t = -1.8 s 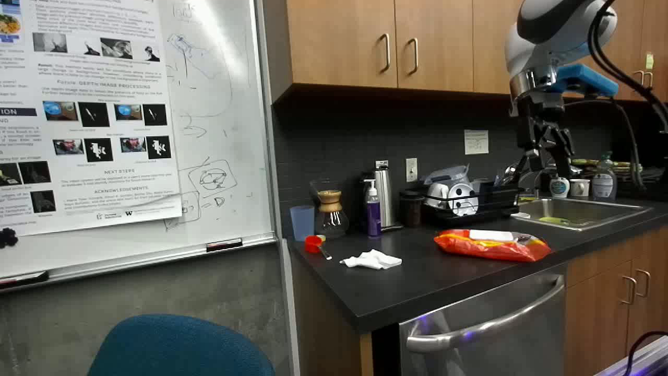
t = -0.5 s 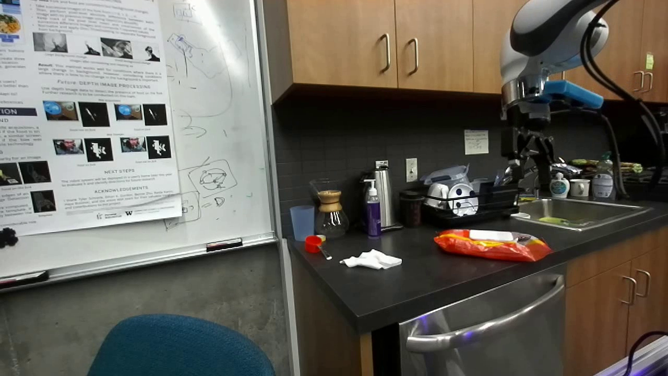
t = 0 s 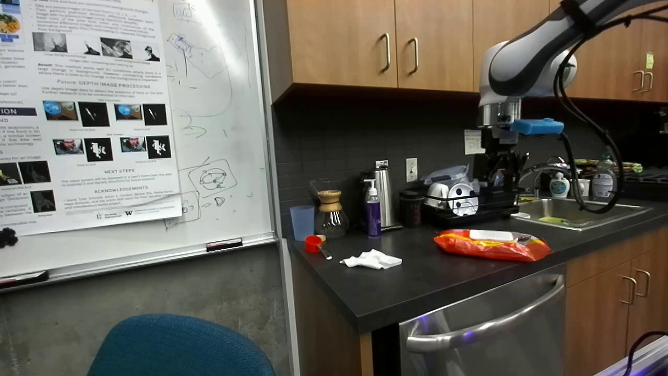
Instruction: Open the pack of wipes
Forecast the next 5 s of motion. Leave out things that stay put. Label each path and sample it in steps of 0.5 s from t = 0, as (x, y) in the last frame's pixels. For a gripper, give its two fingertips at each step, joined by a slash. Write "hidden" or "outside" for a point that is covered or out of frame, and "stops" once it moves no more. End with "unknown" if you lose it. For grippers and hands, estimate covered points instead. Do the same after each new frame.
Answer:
gripper: (506, 192)/(485, 197) (499, 190)/(481, 200) (496, 190)/(482, 202) (494, 197)/(485, 212) (501, 208)/(493, 224) (504, 216)/(499, 233) (503, 221)/(498, 238) (497, 223)/(492, 240) (493, 224)/(488, 240) (490, 231)/(488, 237) (488, 231)/(488, 233)

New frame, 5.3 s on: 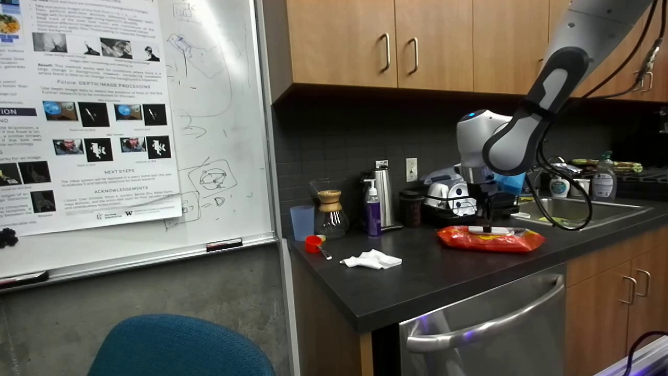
gripper: (487, 231)/(487, 231) (486, 229)/(485, 230) (488, 224)/(484, 234) (491, 225)/(487, 235) (492, 230)/(488, 238) (488, 232)/(487, 235) (487, 232)/(486, 234) (487, 231)/(486, 233) (486, 228)/(485, 230) (484, 225)/(484, 226) (482, 219)/(481, 220)

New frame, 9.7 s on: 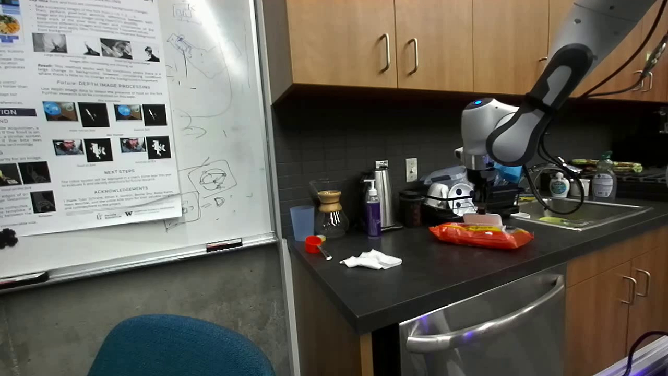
gripper: (482, 212)/(481, 213) (480, 208)/(480, 208) (480, 206)/(480, 207) (481, 208)/(480, 209) (481, 215)/(481, 216) (482, 222)/(482, 223) (484, 224)/(483, 225) (490, 214)/(485, 222) (497, 197)/(486, 210) (502, 193)/(490, 205) (504, 192)/(489, 200)

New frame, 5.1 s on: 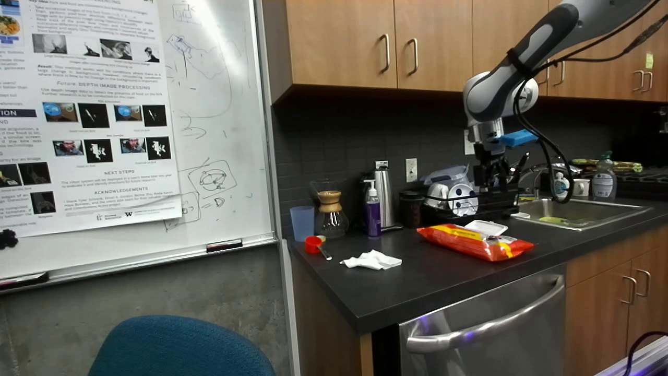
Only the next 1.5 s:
gripper: (504, 192)/(489, 199) (508, 190)/(492, 196) (513, 185)/(495, 189) (515, 182)/(496, 185)

